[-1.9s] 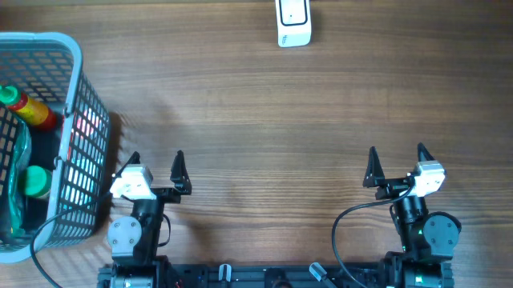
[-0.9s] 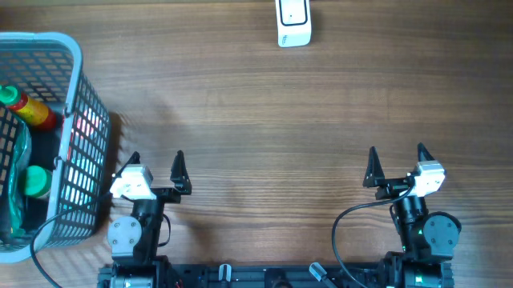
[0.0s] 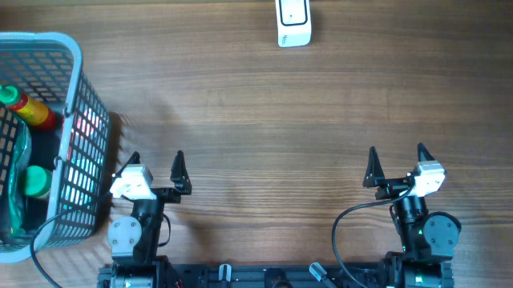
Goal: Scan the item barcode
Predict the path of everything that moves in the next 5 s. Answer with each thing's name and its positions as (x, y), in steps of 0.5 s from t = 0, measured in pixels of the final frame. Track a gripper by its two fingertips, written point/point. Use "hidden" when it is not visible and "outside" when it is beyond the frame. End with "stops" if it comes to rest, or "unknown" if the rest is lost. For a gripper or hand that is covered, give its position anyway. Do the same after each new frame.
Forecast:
green 3M glove pouch: (18, 176) (18, 176) (18, 176) (18, 176) hidden hidden (18, 176) (16, 176) (9, 174) (26, 160) (87, 130)
robot's left gripper: (139, 153)/(179, 152) (139, 153)/(179, 152) (145, 149)/(186, 153) (98, 118)/(153, 117) (53, 108)/(114, 95) outside outside/(20, 145) outside/(42, 146) (27, 159)/(28, 159) outside (14, 48)/(14, 48)

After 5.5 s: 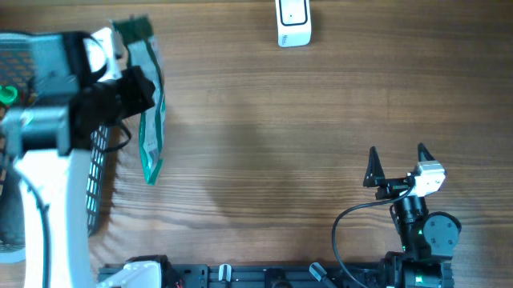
green 3M glove pouch: (147, 99) (185, 132) (210, 145) (214, 146) stops
small jar with green lid: hidden (38, 182) (38, 182) (38, 182) (38, 182) (39, 181) (40, 177) (39, 172) hidden (34, 170) (67, 115)
robot's left gripper: (150, 87)/(151, 87) (192, 113)/(193, 113) (216, 124)/(233, 124) (173, 61)/(224, 58) outside/(37, 56) outside/(14, 128) (28, 186)/(35, 146) (43, 195)/(50, 156) (56, 199)/(61, 166) (49, 192)/(54, 168) outside/(1, 110)

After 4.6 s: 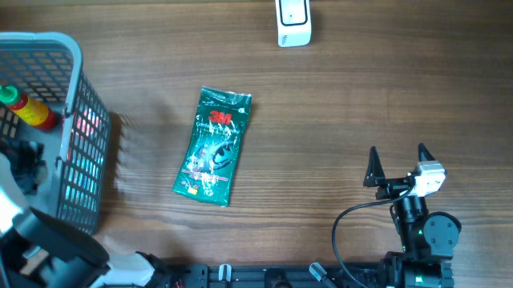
small jar with green lid: (34, 170) (75, 102) (100, 61) hidden hidden (274, 135) stops
robot's left gripper: (35, 185)/(40, 160) (13, 117)/(18, 88) (191, 84)/(214, 70) (254, 128)/(278, 124) (269, 138)/(291, 134) (251, 89)/(294, 82) (29, 67)/(75, 24) outside outside/(3, 83) outside/(21, 76) outside/(28, 77)

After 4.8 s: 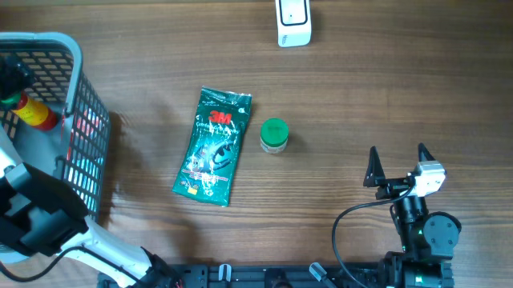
red sauce bottle with yellow label and green cap: (30, 109) (30, 109) (32, 111) (20, 103) (55, 68) (164, 56) (289, 89) (316, 110) hidden hidden (313, 95)
robot's left gripper: outside/(24, 76) outside/(28, 78) (1, 96)/(21, 85) outside/(6, 80) outside (148, 1)/(171, 2) (295, 40)/(313, 48) (326, 85)/(342, 93) (315, 75)/(332, 80) (308, 69)/(332, 74) (279, 37)/(327, 45)

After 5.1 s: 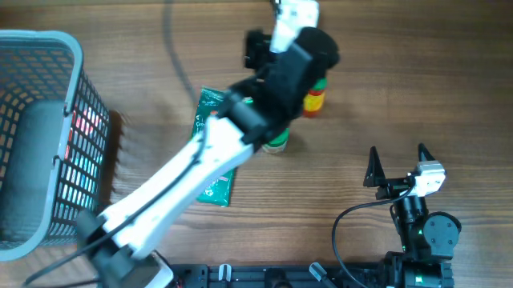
small pink tissue pack: (87, 122) hidden hidden (87, 122) (86, 122) (83, 121) (72, 114) (125, 112) (177, 110) (226, 113) (260, 133)
robot's left gripper: (255, 27)/(306, 32) (44, 43)/(97, 12) (16, 127)/(33, 85) (63, 133)/(79, 101) (76, 130)/(84, 114) (68, 118)/(68, 117) (54, 111)/(55, 111) outside (90, 65)/(90, 65) (232, 88)/(232, 88) (317, 127)/(317, 127)

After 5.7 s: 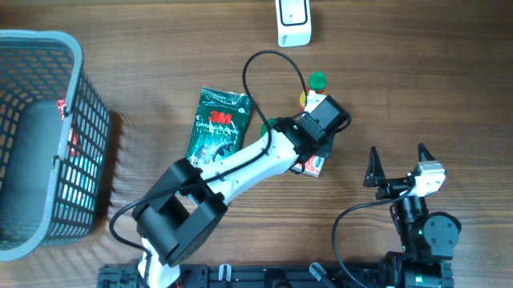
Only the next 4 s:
light teal packet: (79, 179) (79, 179) hidden (79, 179) (79, 179) (76, 178) (69, 174) (59, 170) (43, 164)
robot's left gripper: (315, 134)/(318, 135) (269, 70)/(274, 71) (86, 46)/(105, 35) outside (38, 175)/(25, 135) (78, 189)/(55, 162) (79, 173)/(77, 171) (66, 174)/(66, 174) (20, 160)/outside

